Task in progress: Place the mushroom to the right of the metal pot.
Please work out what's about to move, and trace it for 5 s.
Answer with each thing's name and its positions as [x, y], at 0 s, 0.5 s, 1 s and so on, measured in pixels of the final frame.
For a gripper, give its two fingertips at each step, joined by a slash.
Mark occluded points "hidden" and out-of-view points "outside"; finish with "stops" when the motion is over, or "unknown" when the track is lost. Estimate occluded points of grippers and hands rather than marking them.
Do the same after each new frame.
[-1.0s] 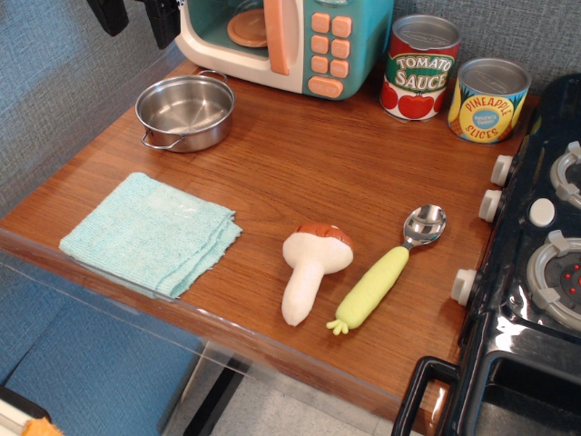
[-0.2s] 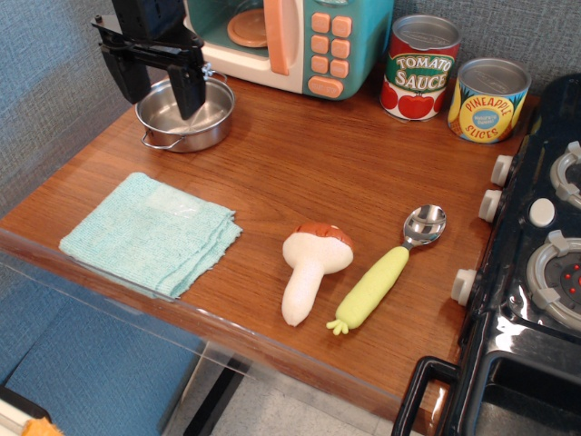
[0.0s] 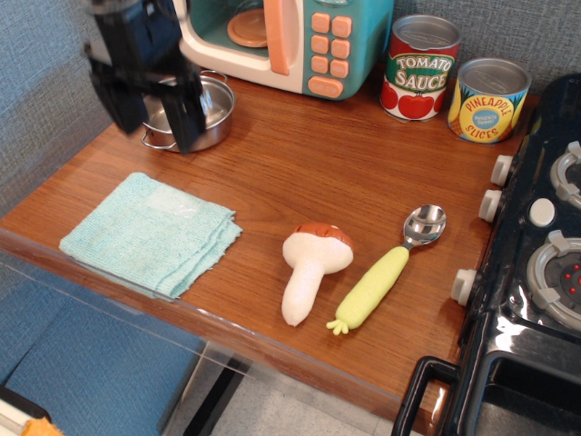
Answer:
plush mushroom with brown cap: [314, 266] [314, 266] [314, 266] [314, 266] [317, 268] [321, 259] [306, 235] [310, 143] [300, 120] [303, 128] [299, 125]
black robot gripper: [129, 133]/[187, 151] [189, 203]/[254, 227] [238, 230]/[306, 260] [251, 242]/[320, 270] [274, 250]/[342, 277] [286, 245]/[343, 266] [277, 222]/[318, 237] [282, 131]/[321, 143] [276, 114]/[310, 124] [271, 104]/[320, 117] [261, 71]/[315, 85]

